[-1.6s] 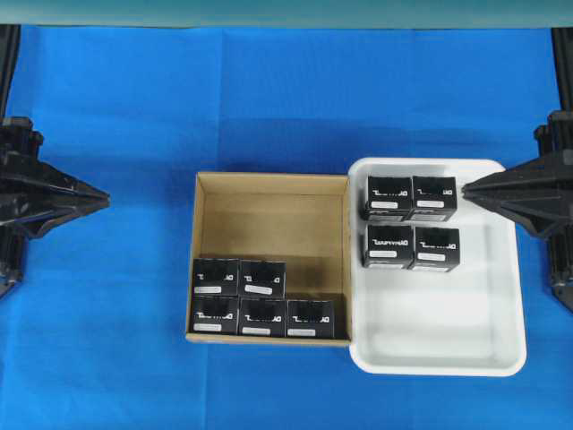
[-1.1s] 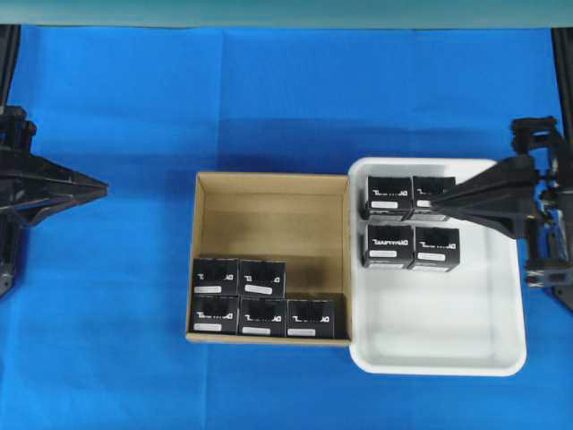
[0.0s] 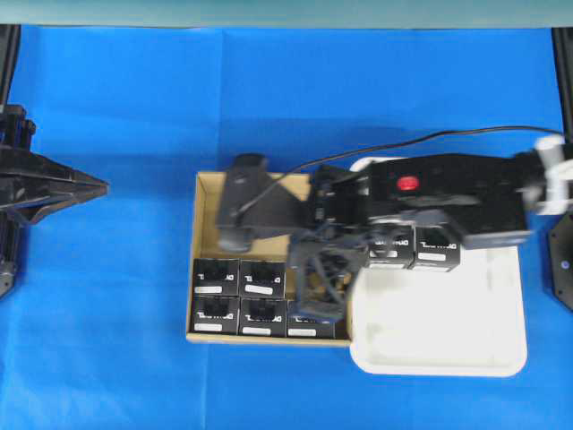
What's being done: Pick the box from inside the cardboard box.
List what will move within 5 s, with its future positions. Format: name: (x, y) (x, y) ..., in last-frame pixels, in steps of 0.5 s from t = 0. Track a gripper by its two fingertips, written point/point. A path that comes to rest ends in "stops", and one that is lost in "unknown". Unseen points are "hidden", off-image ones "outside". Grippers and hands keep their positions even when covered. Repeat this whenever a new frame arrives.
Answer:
small black box with white label: (262, 279) (262, 279) (262, 279) (262, 279) (262, 279) (262, 277) (262, 257) (263, 256) (272, 247) (283, 236) (356, 261)
robot's right gripper: (294, 266)/(294, 265) (272, 262)/(272, 257) (266, 285)/(266, 222) (259, 291)/(259, 232) (258, 308)/(258, 249) (258, 299)/(257, 240) (260, 278)/(258, 220) (261, 288)/(258, 230) (256, 274)/(253, 229) (269, 254)/(266, 215) (359, 277)/(355, 235)

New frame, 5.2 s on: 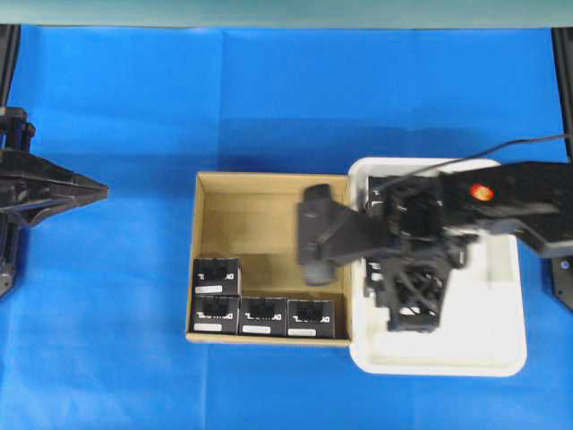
small black box with white label: (389, 279) (399, 295) (396, 290) (394, 285) stops
robot's right gripper: (383, 297)/(381, 254) (394, 319)/(391, 280) (391, 319)/(389, 282) (386, 307)/(385, 270) (383, 305)/(382, 269) (382, 316)/(381, 260) (380, 310)/(380, 248) (415, 288)/(413, 220) (464, 279)/(457, 208) (489, 273)/(479, 201) (498, 273)/(487, 200)

